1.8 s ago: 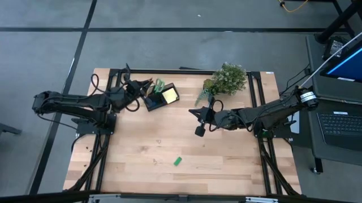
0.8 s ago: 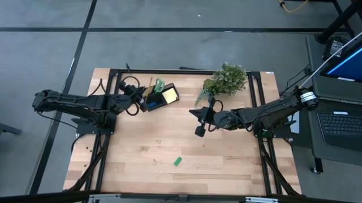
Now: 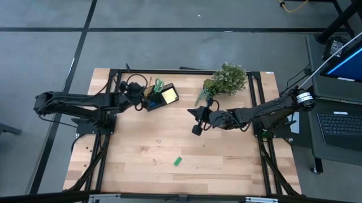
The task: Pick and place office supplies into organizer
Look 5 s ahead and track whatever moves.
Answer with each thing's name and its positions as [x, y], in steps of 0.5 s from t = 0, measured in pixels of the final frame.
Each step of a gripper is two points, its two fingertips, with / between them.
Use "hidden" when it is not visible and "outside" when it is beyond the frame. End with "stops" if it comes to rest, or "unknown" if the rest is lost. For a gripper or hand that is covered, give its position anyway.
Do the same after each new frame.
yellow pencil: [149, 87] hidden hidden [148, 95] stops
robot's left gripper: [145, 87]/[145, 88] [150, 89]/[151, 90] [151, 86]/[154, 89] [153, 99]/[154, 102] [151, 124]/[151, 126] [155, 132]/[155, 134] [161, 143]/[160, 146] [162, 142]/[160, 148] [162, 140]/[160, 146] stops
robot's right gripper: [188, 110]/[188, 110] [188, 110]/[188, 110] [187, 112]/[187, 112] [186, 117]/[186, 117] [186, 131]/[186, 131] [187, 136]/[187, 135] [191, 142]/[191, 141] stops

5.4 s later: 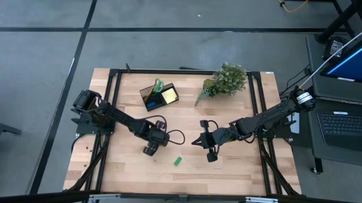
robot's left gripper: [162, 138]/[160, 143] [161, 140]/[159, 145] [160, 141]/[158, 145] [159, 141]/[157, 144] [158, 142]/[157, 143] [158, 140]/[157, 142] [161, 132]/[161, 134] [163, 111]/[163, 113] [160, 99]/[160, 101] [155, 99]/[156, 101] [155, 101]/[155, 102]

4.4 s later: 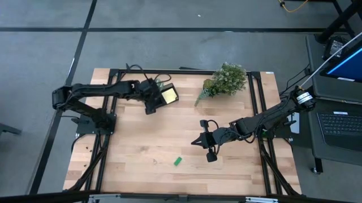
robot's left gripper: [157, 98]/[157, 100] [155, 101]/[155, 102] [155, 102]/[155, 103] [156, 101]/[157, 104] [156, 102]/[157, 105] [154, 114]/[154, 114] [151, 141]/[151, 141] [157, 159]/[157, 159] [158, 164]/[157, 165] [156, 162]/[153, 164] [158, 162]/[154, 164]

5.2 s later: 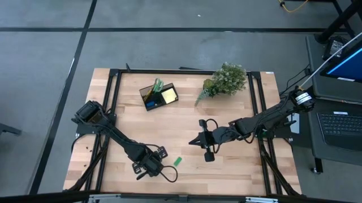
robot's left gripper: [158, 161]/[154, 163] [157, 162]/[153, 164] [157, 162]/[152, 165] [156, 162]/[153, 164] [156, 163]/[154, 164] [157, 160]/[155, 161] [159, 148]/[158, 149] [160, 125]/[159, 127] [155, 110]/[154, 112] [156, 100]/[156, 102] [155, 100]/[155, 102]

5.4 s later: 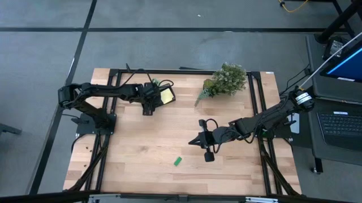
robot's left gripper: [155, 100]/[155, 102] [154, 99]/[154, 103] [160, 105]/[159, 108] [160, 130]/[160, 130] [163, 148]/[163, 148] [165, 154]/[165, 154] [161, 160]/[161, 160] stops
robot's right gripper: [189, 144]/[189, 144] [189, 144]/[189, 144] [189, 144]/[189, 144] [188, 143]/[188, 143] [191, 155]/[188, 150] [186, 164]/[182, 159] [181, 163]/[177, 159] stops

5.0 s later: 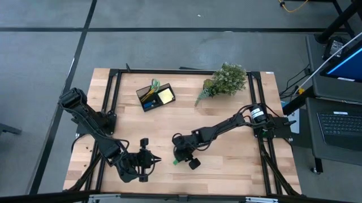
robot's left gripper: [161, 159]/[161, 160] [161, 159]/[161, 160] [161, 159]/[161, 160] [161, 159]/[161, 160] [162, 159]/[162, 160] [162, 159]/[162, 160] [162, 159]/[162, 160] [162, 159]/[162, 160] [162, 158]/[162, 159] [159, 151]/[159, 154] [151, 142]/[152, 145]
robot's right gripper: [180, 163]/[179, 160] [183, 163]/[180, 159] [184, 162]/[181, 158] [182, 162]/[179, 158] [183, 164]/[180, 159] [183, 163]/[182, 161] [182, 163]/[181, 161] [181, 162]/[179, 160] [180, 161]/[179, 159] [179, 160]/[177, 158] [176, 154]/[175, 152]

